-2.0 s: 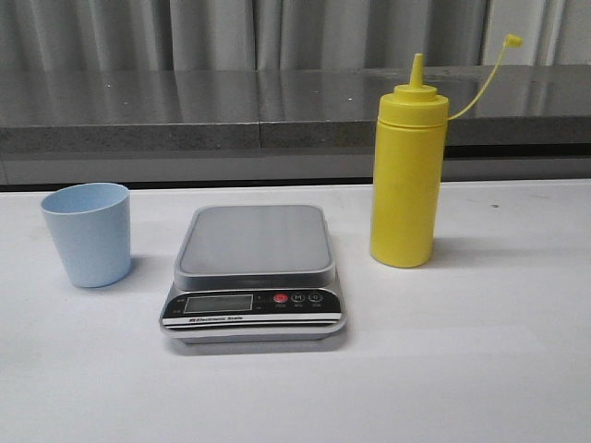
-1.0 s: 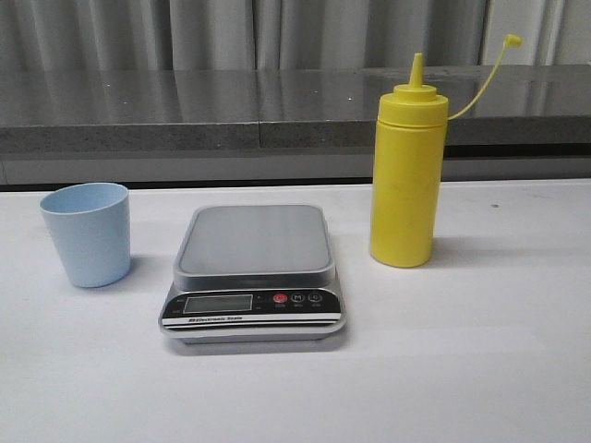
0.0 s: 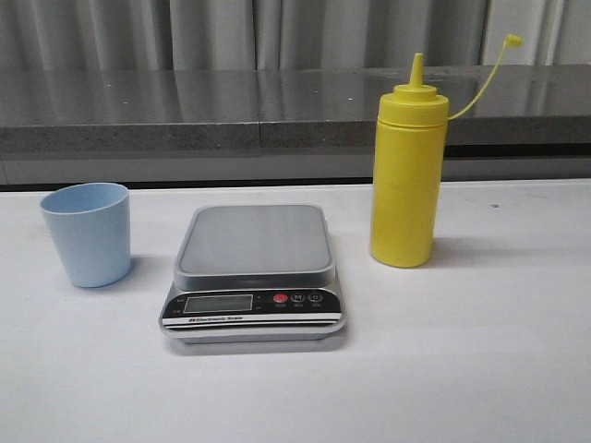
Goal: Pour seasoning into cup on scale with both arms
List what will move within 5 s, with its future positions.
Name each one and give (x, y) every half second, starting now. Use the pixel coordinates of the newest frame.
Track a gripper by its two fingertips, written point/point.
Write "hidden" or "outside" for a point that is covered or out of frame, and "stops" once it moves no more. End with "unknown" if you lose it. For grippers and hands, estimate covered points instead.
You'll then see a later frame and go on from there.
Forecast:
light blue cup: (90, 234) (90, 234) (90, 234) (90, 234) (90, 234) (99, 209) (169, 150) (236, 153) (251, 182) (250, 191) (249, 195)
robot's left gripper: outside outside outside/(9, 150) (26, 208)/(68, 200) (37, 233)/(74, 226) (54, 229)/(56, 228) (111, 118)/(112, 118) (219, 149)/(220, 149) (215, 159)/(231, 159) (211, 111)/(225, 109) (153, 10)/(153, 10)

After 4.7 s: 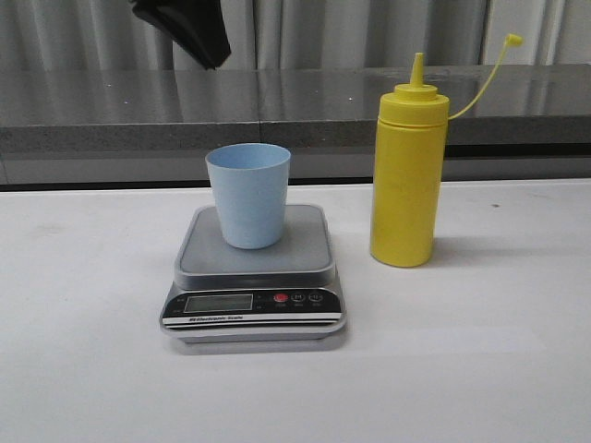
robot's left gripper: (199, 58)/(201, 58) outside outside outside stops
robot's right gripper: outside outside outside outside outside outside outside outside (485, 115)/(557, 110) (436, 161)/(500, 153) (398, 168)/(457, 162)

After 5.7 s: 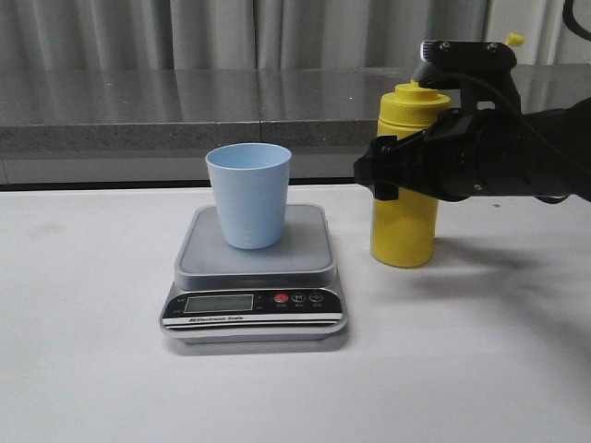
yellow squeeze bottle: (408, 173) (406, 159) (399, 125) (406, 107) (374, 88) (349, 75) (366, 92) (388, 100) (409, 118) (421, 142) (411, 171)
robot's right gripper: (371, 171)/(425, 165) (374, 166)/(419, 161) (368, 131)/(408, 108) (380, 126)/(401, 84) (348, 121)/(346, 68) (333, 106)/(316, 53) (351, 119)/(333, 68) (378, 121)/(383, 68) (401, 98)/(439, 67) (387, 140)/(432, 133) (381, 171)/(423, 164)

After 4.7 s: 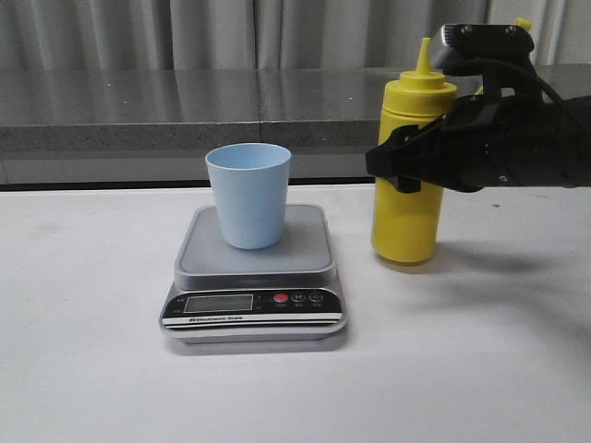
yellow squeeze bottle: (413, 163) (409, 176) stops
robot's right gripper: (381, 159)/(424, 152) (380, 173)/(426, 165) (389, 175)/(442, 166) (448, 124)/(495, 116) (576, 5)/(576, 5) outside outside stops

